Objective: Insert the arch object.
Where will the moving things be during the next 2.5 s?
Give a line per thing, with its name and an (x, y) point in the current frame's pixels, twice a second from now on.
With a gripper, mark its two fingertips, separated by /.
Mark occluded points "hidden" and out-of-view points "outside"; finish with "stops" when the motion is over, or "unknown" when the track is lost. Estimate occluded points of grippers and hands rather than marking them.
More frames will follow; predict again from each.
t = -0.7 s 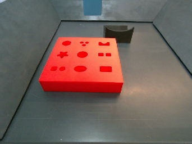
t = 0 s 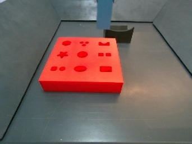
blue arch peg: (104, 12) (106, 22) (105, 29) (105, 30) (104, 34) (104, 40)
gripper: (112, 2)/(98, 2) (111, 20)/(100, 20) (111, 24)/(100, 24) (110, 26)/(99, 26) (110, 30)/(99, 30) (108, 39)/(98, 38)

